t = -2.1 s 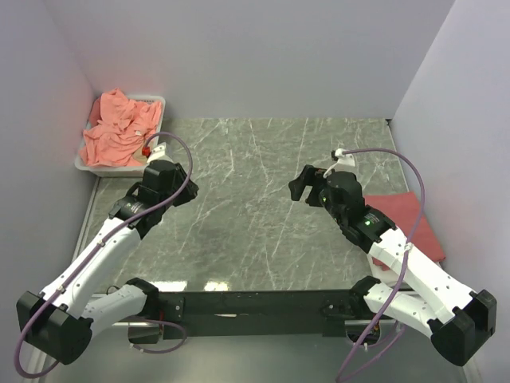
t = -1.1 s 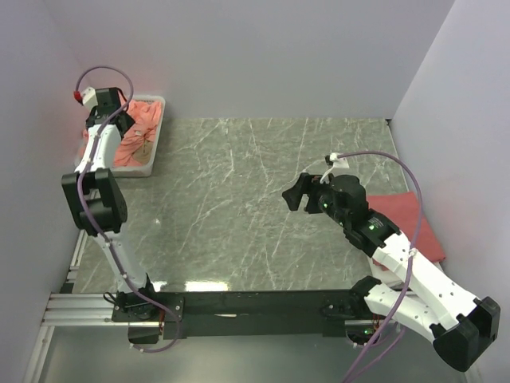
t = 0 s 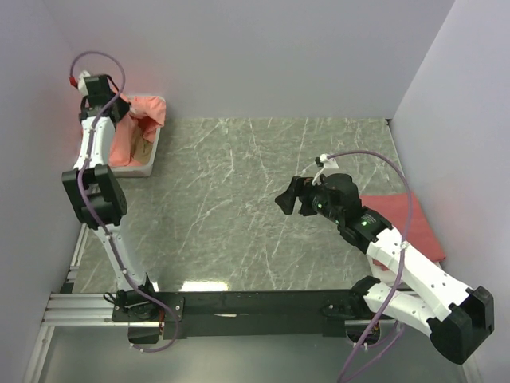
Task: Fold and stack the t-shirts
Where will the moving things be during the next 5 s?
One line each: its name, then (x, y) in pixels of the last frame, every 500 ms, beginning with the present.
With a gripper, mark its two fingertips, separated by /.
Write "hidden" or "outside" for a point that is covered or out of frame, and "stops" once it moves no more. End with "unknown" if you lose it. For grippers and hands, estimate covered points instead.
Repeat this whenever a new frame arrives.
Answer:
salmon pink t-shirt: (127, 126) (169, 138) (218, 155) (235, 196) (237, 205) (237, 207) (237, 207) (240, 201) (248, 198) (253, 198) (254, 198)
robot's left gripper: (126, 107)/(126, 107) (122, 36)/(122, 36) (197, 70)/(201, 68) (207, 176)/(212, 172) (211, 228)/(216, 225) (207, 228)/(211, 225) (203, 231)/(209, 228) (206, 230)/(208, 229) (183, 193)/(183, 193) (205, 213)/(210, 210) (211, 249)/(217, 245)
robot's right gripper: (277, 199)/(297, 197) (276, 198)/(297, 197) (280, 195)/(301, 194) (272, 211)/(291, 212) (262, 202)/(277, 205) (257, 192)/(268, 194) (264, 194)/(264, 194) (287, 188)/(287, 188) (316, 186)/(316, 186) stops

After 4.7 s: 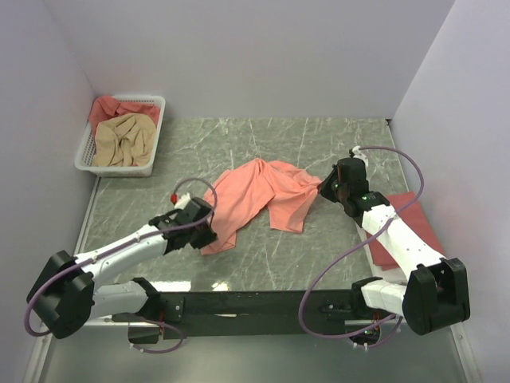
salmon pink t-shirt: (254, 198) (254, 198) (254, 198) (254, 198) (253, 198) (253, 195) (244, 178) (244, 186) (251, 186) (251, 96) (255, 135)
robot's left gripper: (213, 239)/(216, 237) (208, 249)/(215, 244) (213, 244)/(217, 241) (211, 243)/(216, 239) (211, 242)/(216, 240) (200, 217)/(200, 217) (129, 140)/(129, 140) (60, 135)/(60, 135) (131, 85)/(131, 85) (112, 35)/(112, 35) (148, 143)/(148, 143)
robot's right gripper: (319, 186)/(319, 186) (318, 186)/(318, 186) (317, 186)/(317, 186) (315, 186)/(315, 186) (314, 188)/(314, 188) (316, 187)/(316, 187) (352, 133)/(352, 133) (416, 131)/(416, 131) (368, 90)/(368, 90) (358, 37)/(358, 37) (337, 155)/(337, 155)

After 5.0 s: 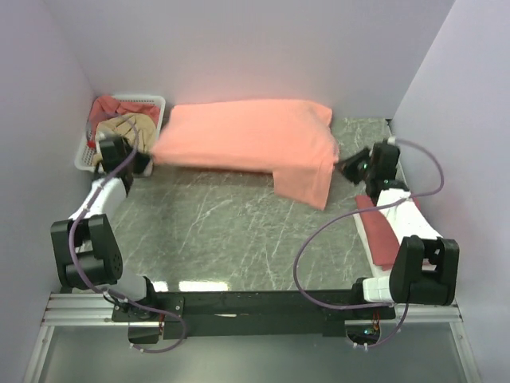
salmon pink t-shirt: (255, 140) (260, 184) (260, 184) (260, 184) (260, 184) (260, 184) (260, 183) (259, 188) (255, 182) (253, 176) (253, 173)
robot's left gripper: (152, 154)/(152, 154) (156, 197)/(158, 193) (155, 223)/(157, 219) (156, 236)/(158, 231) (157, 229)/(157, 229) (157, 224)/(157, 224) (154, 217)/(154, 217) (147, 219)/(147, 219) (156, 201)/(156, 201) (161, 189)/(161, 189) (162, 184)/(162, 184)
robot's right gripper: (336, 164)/(336, 164) (331, 209)/(341, 219) (334, 219)/(344, 229) (330, 232)/(340, 242) (322, 243)/(333, 252) (321, 256)/(331, 264) (328, 256)/(328, 256) (334, 254)/(334, 254) (317, 214)/(317, 214) (315, 185)/(315, 185) (315, 173)/(315, 173)

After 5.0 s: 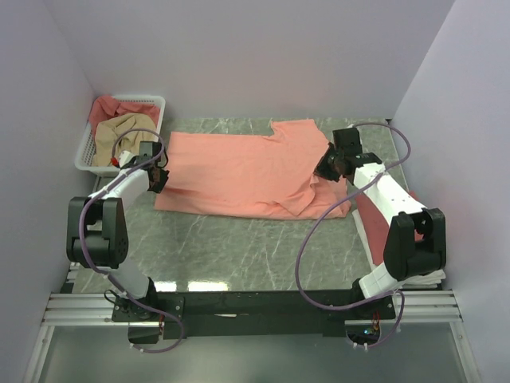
robot's left gripper: (162, 184)/(162, 184) (160, 183)/(160, 183) (157, 182)/(157, 182) (160, 182)/(160, 182) (160, 178)/(160, 178) (157, 180)/(161, 170) (167, 191)/(169, 186) (167, 197)/(169, 193) stops
robot's right gripper: (316, 172)/(316, 172) (323, 171)/(323, 171) (326, 170)/(326, 170) (326, 168)/(326, 168) (328, 167)/(328, 167) (321, 164)/(333, 174) (307, 188)/(318, 195) (299, 191)/(308, 198) (299, 195)/(302, 197) (295, 174)/(295, 174) (288, 162)/(291, 165)

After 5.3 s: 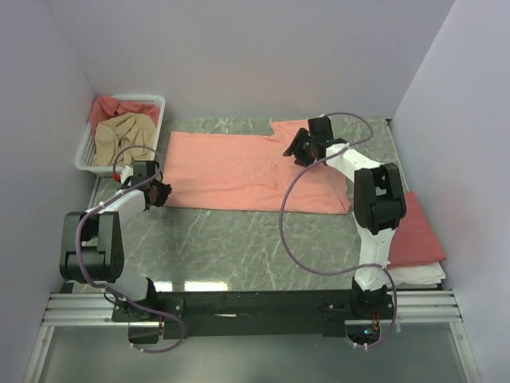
salmon pink t-shirt: (253, 170) (253, 170) (253, 170) (253, 170) (253, 170) (253, 171) (252, 178) (250, 191) (248, 203) stops
robot's left gripper: (167, 196)/(169, 192) (158, 195)/(161, 189) (160, 205)/(164, 197) (162, 203)/(163, 200) (162, 202)/(162, 202) (162, 202)/(162, 202) (154, 209)/(154, 209) (142, 231)/(142, 231) (142, 234)/(145, 225) (159, 202)/(166, 195) (148, 197)/(158, 190)
robot's right gripper: (284, 155)/(294, 162) (305, 182)/(314, 188) (330, 201)/(339, 209) (336, 204)/(345, 212) (335, 212)/(344, 220) (341, 212)/(342, 212) (345, 205)/(345, 205) (344, 228)/(344, 228) (332, 234)/(339, 241) (296, 198)/(304, 200) (268, 194)/(276, 195)

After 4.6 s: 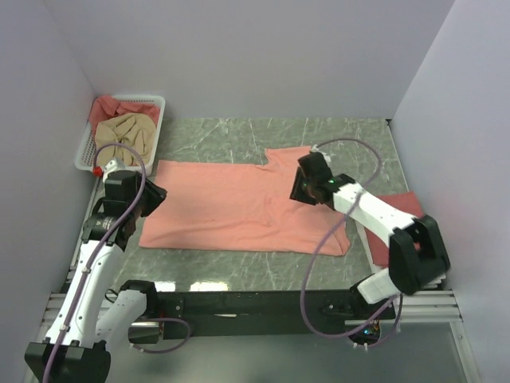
robot's left gripper: (158, 198)/(165, 191) (147, 196)/(158, 189) (147, 197)/(158, 190) (147, 197)/(158, 191) (147, 197)/(158, 191) (152, 198)/(160, 191) (159, 169)/(164, 164) (164, 159)/(169, 153) (169, 164)/(171, 162) (169, 166)/(169, 166) (169, 169)/(169, 169)
robot's right gripper: (291, 196)/(299, 198) (265, 194)/(273, 194) (266, 198)/(273, 198) (270, 197)/(270, 197) (263, 197)/(263, 197) (260, 193)/(272, 195) (293, 148)/(303, 153) (293, 138)/(302, 143) (299, 146)/(308, 150) (302, 152)/(311, 157) (307, 150)/(316, 155)

